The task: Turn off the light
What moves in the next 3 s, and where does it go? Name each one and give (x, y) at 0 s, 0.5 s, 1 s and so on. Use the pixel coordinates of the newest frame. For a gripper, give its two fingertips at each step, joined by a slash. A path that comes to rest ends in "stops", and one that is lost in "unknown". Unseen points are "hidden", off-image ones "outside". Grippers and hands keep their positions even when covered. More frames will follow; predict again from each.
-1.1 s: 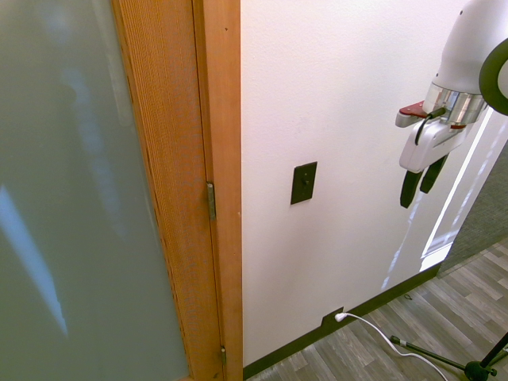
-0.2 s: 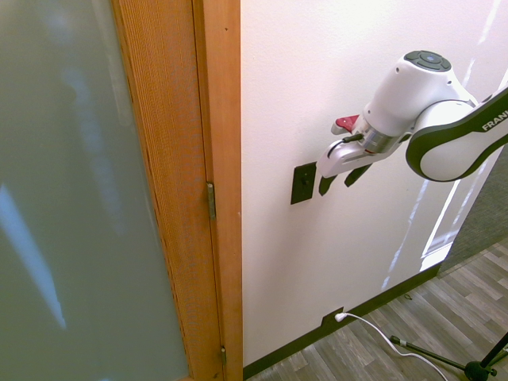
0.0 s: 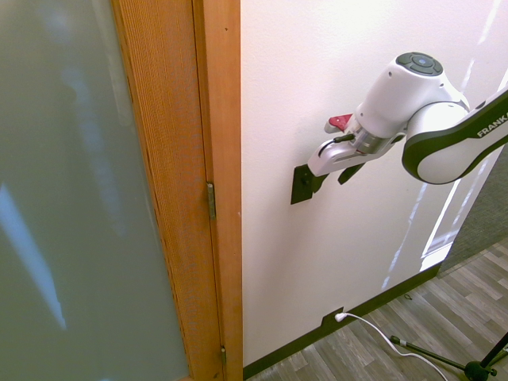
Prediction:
robot gripper: (314, 192)/(341, 183) (301, 190)/(328, 183) (300, 189)/(322, 184) (304, 187)/(314, 184) (305, 187)/(309, 185) (303, 196)/(307, 194) (304, 198)/(308, 196)

